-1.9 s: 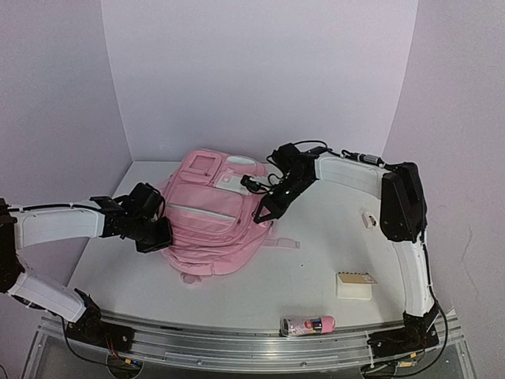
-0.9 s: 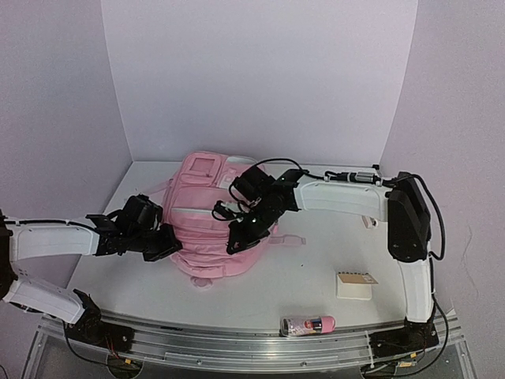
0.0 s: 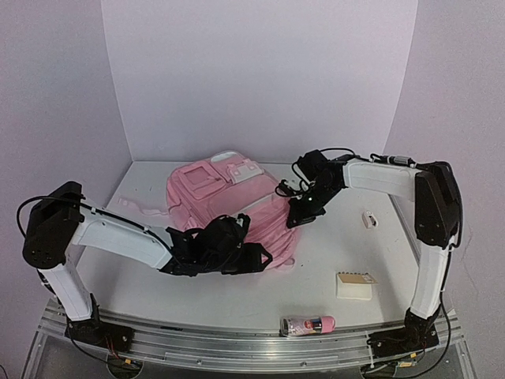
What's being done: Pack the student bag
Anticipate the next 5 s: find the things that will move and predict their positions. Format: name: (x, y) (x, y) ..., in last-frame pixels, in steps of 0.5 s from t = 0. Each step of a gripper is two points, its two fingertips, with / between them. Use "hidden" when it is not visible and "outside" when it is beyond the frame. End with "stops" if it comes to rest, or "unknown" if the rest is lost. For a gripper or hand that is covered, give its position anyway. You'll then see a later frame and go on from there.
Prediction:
pink backpack: (231, 210) (233, 209) (234, 209) (234, 212) (234, 214) (234, 217) (233, 220) (232, 221) (229, 223) stops
robot's left gripper: (254, 260)/(270, 258) (188, 216)/(218, 205) (168, 197)/(179, 188) (174, 191)/(175, 190) (172, 196)/(172, 196) (171, 201)/(171, 200) (169, 205)/(170, 204) (172, 215)/(173, 215) (170, 219)/(171, 218) (157, 232)/(166, 219) (136, 192)/(161, 170)
robot's right gripper: (289, 225)/(290, 225) (297, 213)/(297, 213) (295, 211)/(296, 211) (296, 219)/(296, 219) (291, 231)/(291, 230) (270, 248)/(270, 248) (250, 262)/(250, 262) (224, 253)/(224, 253) (205, 250)/(206, 250) (203, 253)/(224, 248) (272, 226)/(301, 223)

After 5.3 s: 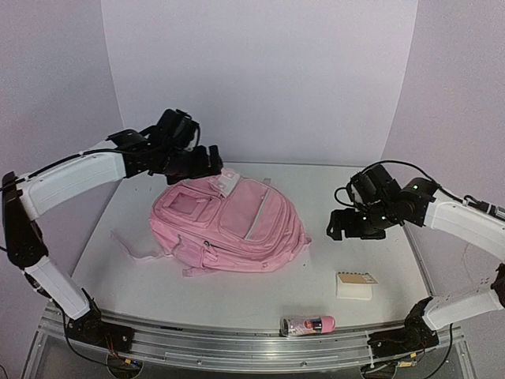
clear bottle with pink cap: (308, 325) (308, 325) (308, 325) (308, 325) (308, 325) (308, 325) (308, 325) (306, 325) (303, 322) (297, 293) (282, 220)
robot's left gripper: (187, 173)/(220, 165) (261, 204)/(290, 219) (256, 216)/(280, 232) (252, 225)/(268, 236) (264, 215)/(265, 216) (248, 180)/(249, 181) (243, 176)/(244, 177) (242, 176)/(243, 177) (239, 174)/(241, 175) (237, 173)/(239, 173) (231, 167)/(232, 167)
robot's right gripper: (327, 232)/(358, 232) (354, 248)/(385, 251) (358, 253)/(389, 256) (360, 256)/(390, 260) (360, 256)/(389, 259) (326, 287)/(340, 277) (327, 338)/(324, 310) (308, 333)/(305, 306) (310, 330)/(307, 310) (302, 317)/(302, 305) (278, 221)/(288, 221)

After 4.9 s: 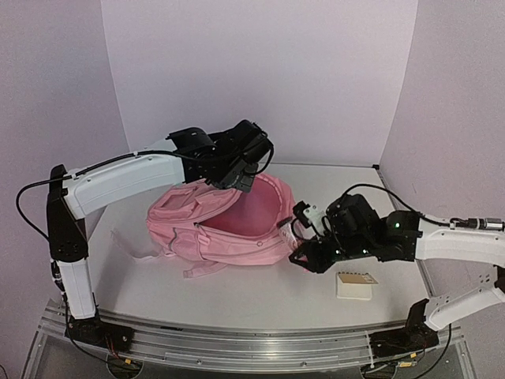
pink backpack: (226, 220) (225, 216) (223, 212) (223, 213) (223, 213) (222, 212) stops
clear bottle with pink cap: (294, 241) (255, 194) (222, 192) (222, 196) hidden hidden hidden (228, 178) (230, 180) stops
robot's left gripper: (234, 169)/(236, 170) (225, 162)/(226, 162) (219, 153)/(221, 154) (214, 156)/(216, 156) (215, 157)/(217, 157) (217, 159)/(219, 159) (214, 158)/(216, 158) stops
robot's right gripper: (292, 258)/(301, 252) (234, 196)/(243, 202) (202, 195)/(210, 201) (200, 202)/(215, 211) (209, 201)/(220, 206) (216, 186)/(222, 189) (206, 174)/(212, 178) (224, 180)/(233, 186) (243, 186)/(260, 192) (319, 223)/(347, 228) (380, 277)/(403, 290)

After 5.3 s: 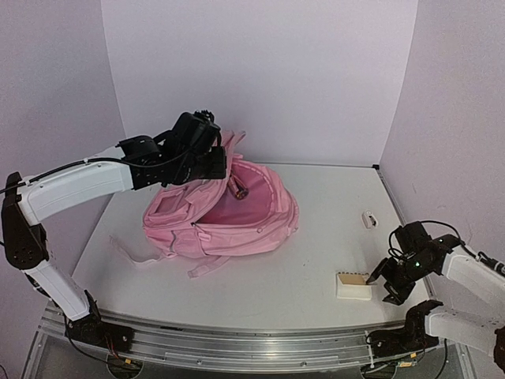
yellow spiral notebook: (355, 285) (355, 285) (355, 286) (350, 282) (321, 277) (316, 274) (317, 279) (312, 277) (313, 278) (312, 277) (311, 265)
robot's left gripper: (216, 161)/(218, 161) (231, 192)/(262, 197) (279, 209)/(308, 217) (305, 245)/(329, 255) (307, 256)/(322, 265) (304, 264)/(310, 267) (304, 271)/(306, 272) (298, 274)/(301, 274) (300, 274)/(302, 274) (299, 273)/(302, 273) (284, 266)/(307, 265)
robot's right gripper: (368, 281)/(383, 298) (368, 275)/(384, 292) (363, 282)/(377, 293) (354, 280)/(364, 287) (328, 264)/(334, 267) (327, 245)/(343, 254) (328, 266)/(341, 280) (318, 258)/(325, 268) (317, 269)/(323, 276) (318, 272)/(319, 273) (318, 257)/(318, 258)

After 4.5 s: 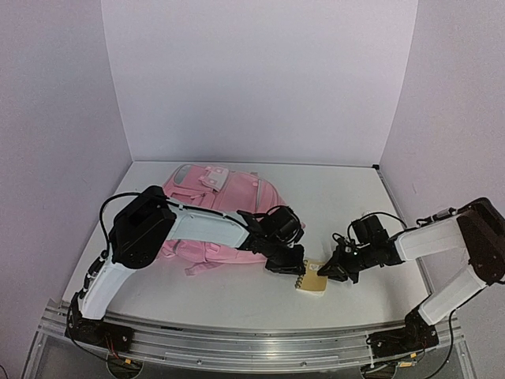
yellow spiral notebook: (312, 277) (311, 265) (315, 235) (316, 223) (313, 228) (302, 249) (301, 259) (309, 257) (318, 255) (330, 250) (335, 251)
robot's left gripper: (300, 273)/(302, 273) (285, 267)/(308, 266) (280, 244)/(298, 240) (303, 242)/(311, 238) (307, 241)/(308, 241) (285, 260)/(285, 261) (286, 276)/(286, 277) (289, 276)/(289, 277) (286, 253)/(297, 268) (262, 183)/(295, 195) (244, 205)/(270, 222)
robot's right gripper: (318, 273)/(320, 274) (317, 259)/(317, 259) (322, 230)/(322, 231) (322, 219)/(322, 220) (322, 218)/(322, 222) (331, 234)/(339, 236) (321, 246)/(319, 246) (317, 255)/(314, 256) (319, 253)/(319, 253) (341, 245)/(342, 246) (342, 247)/(343, 248)

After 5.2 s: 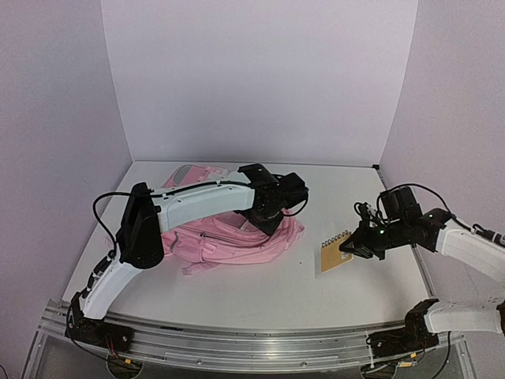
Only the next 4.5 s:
clear bottle with pink cap: hidden hidden (263, 205) (261, 203) (257, 201) (254, 201) stops
yellow spiral notebook: (335, 253) (327, 249) (308, 224) (282, 193) (249, 183) (226, 191) (219, 199) (218, 199) hidden hidden
robot's left gripper: (242, 209)/(264, 224) (256, 217)/(257, 218) (253, 196)/(255, 197) (248, 191)/(249, 191) (227, 171)/(228, 171) (217, 167)/(219, 167) stops
robot's right gripper: (341, 248)/(342, 249) (337, 247)/(338, 248) (315, 219)/(316, 220) (292, 192)/(292, 193) (250, 182)/(251, 183) (218, 189)/(224, 197) (229, 202)/(243, 213) (222, 197)/(229, 203) (216, 198)/(224, 205) (305, 169)/(322, 182)

